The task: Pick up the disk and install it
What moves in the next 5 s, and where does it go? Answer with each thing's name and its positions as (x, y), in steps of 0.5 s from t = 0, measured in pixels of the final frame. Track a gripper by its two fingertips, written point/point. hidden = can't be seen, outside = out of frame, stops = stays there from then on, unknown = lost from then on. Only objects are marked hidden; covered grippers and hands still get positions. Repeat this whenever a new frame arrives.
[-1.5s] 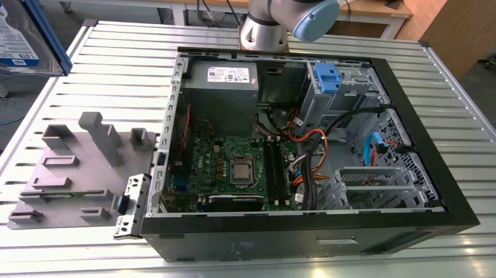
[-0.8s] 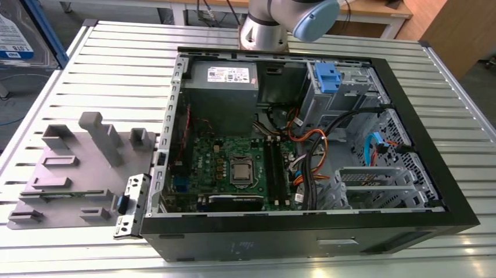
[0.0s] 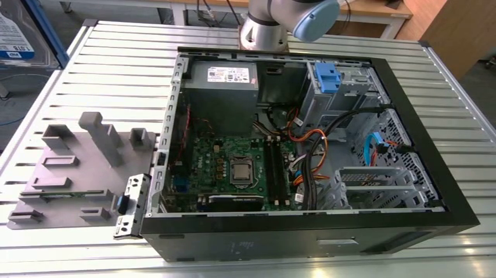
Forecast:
hard disk in blue caddy: (8, 22) (12, 22) (15, 22) (29, 22) (41, 23) (54, 23) (66, 24) (80, 24) (97, 25) (114, 25) (132, 26)

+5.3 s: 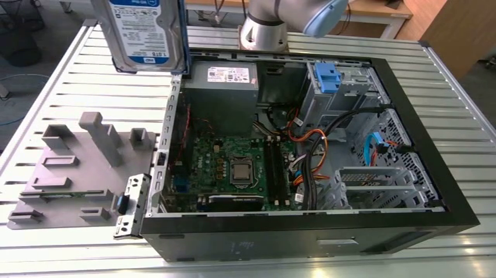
hard disk in blue caddy: (143, 26) (159, 27) (176, 27) (193, 27) (210, 28) (225, 28) (239, 29) (254, 30) (268, 30) (281, 31) (285, 31)
gripper: outside outside outside outside outside outside outside outside/(257, 0) outside/(271, 1) outside/(284, 2) outside/(292, 2)

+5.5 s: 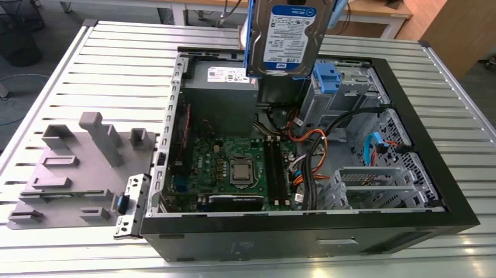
hard disk in blue caddy: (289, 32) (289, 33) (290, 35) (291, 38) (293, 42) (294, 47) (295, 53) (297, 56) (298, 60) (299, 64) (300, 69)
gripper: outside/(293, 2) outside/(293, 3) outside/(293, 5) outside/(294, 8) (293, 1)/(296, 12) (294, 6)/(297, 17) (295, 10)/(299, 22) (296, 14)/(300, 26) (297, 18)/(301, 30) (299, 22)/(302, 35) (300, 26)/(304, 39)

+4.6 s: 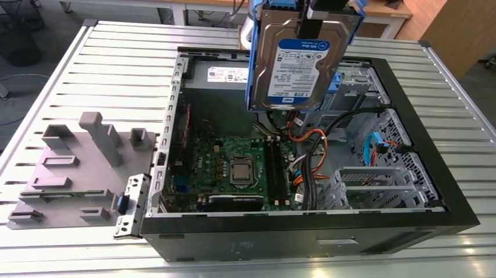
hard disk in blue caddy: (299, 66) (300, 70) (301, 75) (303, 80) (305, 87) (306, 94) (307, 98) (308, 99) (307, 99) (306, 100) (305, 103)
gripper: (299, 22)/(303, 35) (300, 27)/(304, 40) (302, 31)/(306, 45) (303, 37)/(308, 51) (305, 43)/(309, 58) (307, 49)/(312, 65) (308, 53)/(313, 70) (308, 53)/(313, 70) (308, 53)/(313, 69) (307, 54)/(312, 71) (306, 60)/(310, 77)

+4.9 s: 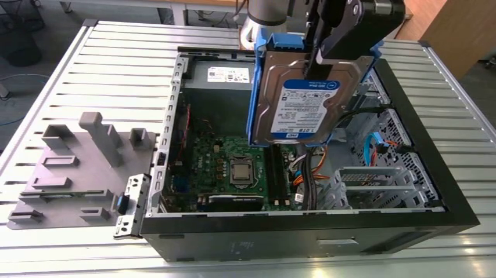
hard disk in blue caddy: (305, 103) (304, 107) (304, 111) (304, 115) (304, 119) (304, 124) (305, 128) (308, 130) (314, 130) (323, 130) (334, 131)
gripper: (306, 59)/(310, 76) (305, 64)/(309, 80) (305, 67)/(309, 84) (306, 71)/(310, 89) (306, 76)/(311, 94) (307, 82)/(311, 100) (307, 87)/(312, 105) (310, 88)/(315, 107) (317, 89)/(322, 107) (327, 89)/(332, 108) (339, 90)/(345, 108)

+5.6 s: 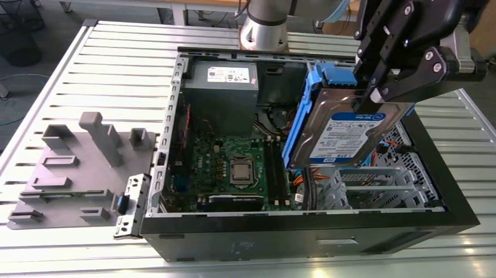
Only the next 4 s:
hard disk in blue caddy: (346, 131) (346, 131) (350, 132) (360, 132) (375, 133) (387, 134) (398, 134) (409, 135) (419, 136)
gripper: (353, 90)/(360, 108) (353, 90)/(360, 108) (355, 90)/(362, 108) (368, 90)/(375, 109) (385, 91)/(393, 109) (403, 92)/(413, 110) (420, 92)/(430, 110) (431, 93)/(442, 111) (434, 97)/(446, 116)

